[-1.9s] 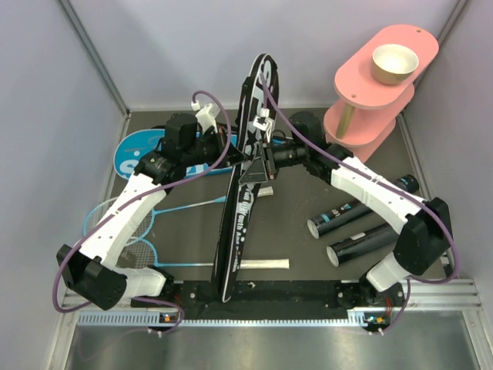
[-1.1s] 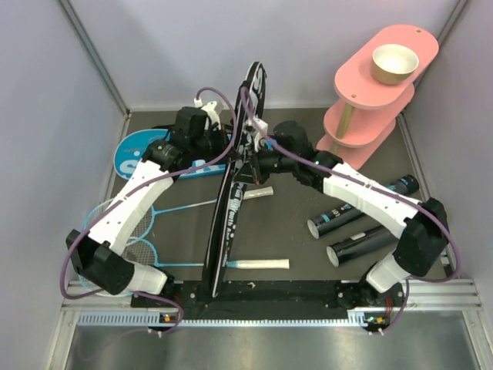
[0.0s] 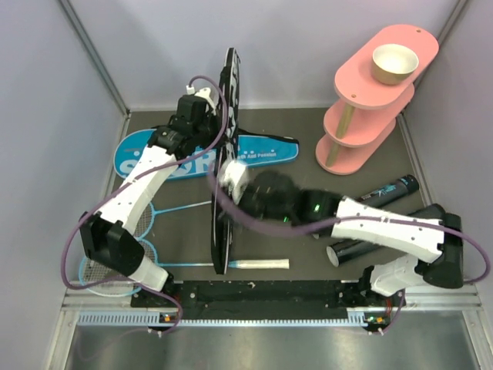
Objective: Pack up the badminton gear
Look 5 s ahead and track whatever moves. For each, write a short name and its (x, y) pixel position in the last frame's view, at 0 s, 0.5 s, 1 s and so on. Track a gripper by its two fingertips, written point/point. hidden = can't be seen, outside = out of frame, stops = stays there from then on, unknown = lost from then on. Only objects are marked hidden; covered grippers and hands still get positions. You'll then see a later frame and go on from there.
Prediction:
black racket bag: (226, 154) (223, 160) (233, 166) (240, 170) (240, 187) (241, 197) (248, 200) (249, 201) stops
robot's left gripper: (227, 140)/(227, 140) (221, 141)/(221, 141) (231, 151)/(231, 151) (244, 156)/(244, 156) (233, 163)/(244, 166) (233, 174)/(240, 178) (246, 189)/(252, 195) (248, 191)/(254, 197) (251, 195)/(254, 198) (253, 197)/(256, 200) (255, 199)/(256, 200)
robot's right gripper: (219, 217)/(223, 210) (227, 173)/(240, 169) (228, 163)/(246, 159) (239, 122)/(257, 126) (246, 143)/(246, 143) (250, 148)/(250, 148) (248, 149)/(248, 149) stops

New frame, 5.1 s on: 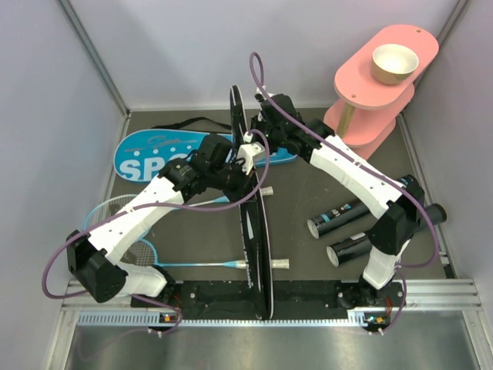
black racket bag: (252, 202) (253, 202) (252, 181) (255, 173) (280, 176) (304, 178) (309, 174) (309, 177) (297, 180) (283, 184) (273, 187)
black shuttlecock tube with teal label: (363, 207) (363, 207) (363, 207) (363, 207) (363, 207) (363, 207) (370, 207) (373, 207) stops
robot's left gripper: (256, 199)/(256, 199) (253, 202)/(253, 202) (251, 243)/(251, 243) (250, 274)/(250, 274) (235, 223)/(251, 239) (198, 162)/(216, 148) (201, 161)/(213, 147) (155, 155)/(174, 135) (159, 188)/(178, 172) (154, 200)/(172, 182) (152, 211)/(168, 190)
robot's right gripper: (245, 150)/(245, 150) (247, 148)/(247, 148) (251, 122)/(251, 122) (255, 112)/(255, 112) (279, 121)/(279, 121) (290, 128)/(290, 128) (300, 133)/(311, 132) (285, 144)/(311, 133) (241, 162)/(259, 145) (229, 173)/(238, 154) (221, 174)/(226, 157)

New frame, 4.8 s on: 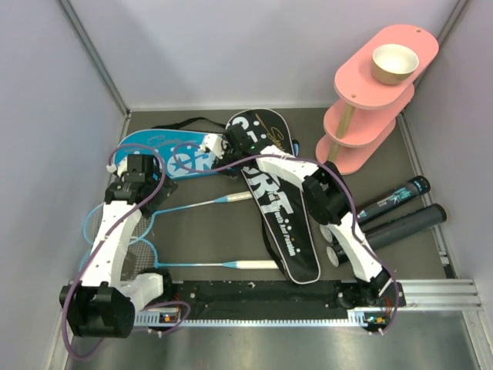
black racket bag: (273, 187) (273, 187) (273, 190) (277, 202) (280, 214) (279, 211) (275, 206) (251, 178) (223, 144) (221, 147) (219, 150)
blue racket bag: (196, 154) (196, 154) (192, 159) (193, 157) (185, 160) (181, 160) (172, 158) (143, 143) (110, 124) (160, 124) (209, 123)
robot's left gripper: (155, 208)/(172, 189) (148, 215)/(162, 191) (173, 201)/(174, 176) (182, 175)/(183, 170) (174, 164)/(174, 164) (174, 165)/(174, 165) (169, 163)/(169, 163) (137, 132)/(137, 132) (116, 119)/(116, 119) (155, 106)/(155, 106) (198, 115)/(198, 115)
robot's right gripper: (226, 174)/(233, 155) (219, 171)/(220, 166) (217, 172)/(217, 172) (218, 172)/(218, 172) (229, 170)/(251, 157) (258, 232)/(277, 215) (280, 217)/(280, 217) (248, 170)/(249, 170) (238, 146)/(238, 145) (245, 151)/(254, 129) (259, 173)/(277, 163)

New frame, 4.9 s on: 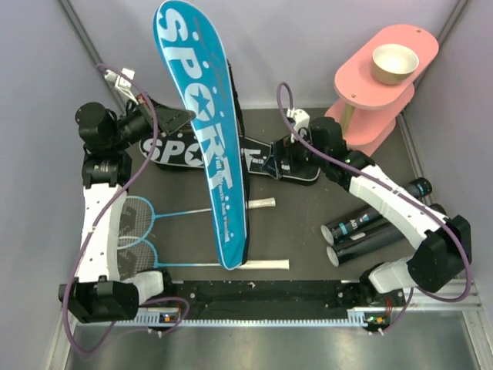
blue racket bag: (206, 123) (231, 125) (256, 126) (271, 135) (272, 155) (272, 174) (272, 188) (275, 194) (282, 202) stops
robot's left gripper: (194, 112)/(194, 112) (221, 136)/(221, 136) (226, 133)/(226, 133) (244, 164)/(261, 170) (278, 182)/(278, 183) (270, 188)/(271, 188) (276, 186)/(276, 186) (280, 191)/(280, 191) (284, 195)/(284, 195) stops
robot's right gripper: (262, 168)/(282, 157) (253, 169)/(263, 161) (273, 167)/(273, 167) (279, 157)/(279, 157) (277, 159)/(279, 159) (289, 162)/(303, 157) (282, 173)/(282, 173) (266, 151)/(268, 151) (276, 150)/(293, 150) (296, 151)/(302, 153) (287, 151)/(294, 153)

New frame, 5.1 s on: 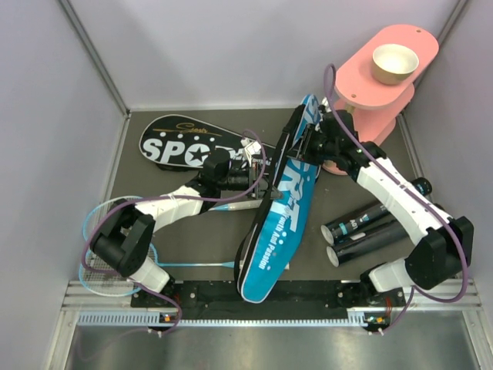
blue racket bag: (281, 200) (280, 198) (279, 196) (287, 197) (293, 195) (294, 193) (292, 188) (281, 164) (275, 158) (274, 154) (275, 153)
blue badminton racket: (174, 215) (174, 215) (174, 215) (174, 215) (174, 215) (175, 213) (180, 205) (207, 174) (248, 174) (260, 182) (263, 187)
robot's left gripper: (283, 196)/(283, 196) (283, 197)/(283, 197) (270, 194)/(274, 195) (242, 175)/(248, 173) (197, 222)/(212, 199) (187, 223)/(192, 205) (187, 209)/(187, 209) (210, 181)/(210, 181) (255, 182)/(255, 182) (266, 187)/(266, 187) (268, 190)/(268, 190)
robot's right gripper: (288, 155)/(292, 156) (280, 157)/(287, 159) (284, 160)/(284, 160) (293, 161)/(293, 161) (295, 160)/(295, 160) (290, 159)/(290, 159) (287, 156)/(287, 156) (283, 127)/(283, 127) (279, 123)/(279, 123) (277, 121)/(277, 121) (282, 117)/(282, 117)

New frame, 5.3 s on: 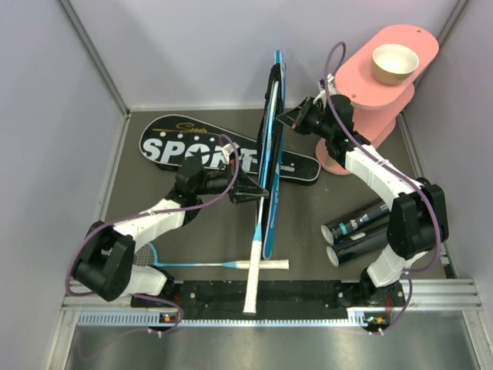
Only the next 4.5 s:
blue racket bag: (272, 153) (271, 168) (275, 169) (280, 170) (280, 170) (280, 170) (282, 177) (285, 186) (287, 195) (288, 176)
blue badminton racket: (263, 190) (270, 170) (273, 171) (276, 173) (278, 173) (281, 173) (285, 179) (290, 187) (295, 195) (284, 185)
robot's left gripper: (268, 193)/(268, 193) (276, 165)/(276, 165) (277, 164)/(277, 164) (263, 168)/(273, 163) (261, 205)/(272, 203) (264, 147)/(281, 142) (275, 149)/(275, 149) (271, 146)/(271, 146) (274, 159)/(274, 159) (275, 149)/(277, 148)
robot's right gripper: (279, 117)/(279, 117) (278, 135)/(278, 135) (282, 137)/(282, 137) (288, 139)/(288, 139) (289, 135)/(289, 135) (289, 139)/(289, 139) (291, 141)/(291, 141) (293, 145)/(293, 145) (290, 180)/(295, 179) (295, 162)/(295, 162)

